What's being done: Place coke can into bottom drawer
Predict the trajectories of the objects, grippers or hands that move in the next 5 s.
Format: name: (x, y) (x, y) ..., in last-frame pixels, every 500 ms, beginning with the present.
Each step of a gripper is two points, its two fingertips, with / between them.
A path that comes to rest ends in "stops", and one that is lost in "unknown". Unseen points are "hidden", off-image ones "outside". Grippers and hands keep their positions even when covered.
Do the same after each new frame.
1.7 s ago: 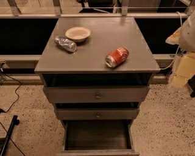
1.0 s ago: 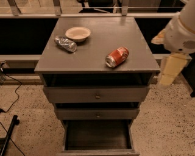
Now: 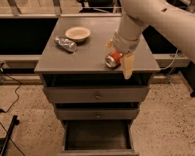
red coke can: (117, 57) (117, 57) (117, 57) (116, 57) (114, 57) (116, 56) (121, 55) (121, 68) (124, 86) (123, 93) (129, 107)
robot gripper with yellow fingers: (105, 47)/(127, 79) (104, 46)/(128, 75) (103, 44)/(129, 68) (105, 46)/(128, 62) (110, 52)/(122, 62) (113, 50)/(126, 62) (120, 47)/(132, 62) (122, 58)/(130, 78) (126, 77)/(130, 97) (125, 84)/(129, 104) (130, 99)/(133, 117)

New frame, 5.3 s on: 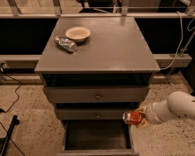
red coke can: (134, 118) (133, 120) (132, 120) (134, 122) (136, 128) (134, 132) (131, 136) (126, 139) (122, 139) (118, 137) (115, 136)
robot gripper with yellow fingers: (135, 111)/(137, 128) (134, 113)/(136, 129) (133, 113)/(135, 129) (135, 116)/(137, 131) (138, 122)/(140, 135) (135, 126)/(138, 139) (132, 130)/(136, 143) (127, 132)/(130, 145) (123, 131)/(126, 144) (119, 131)/(122, 143) (116, 130)/(118, 142)

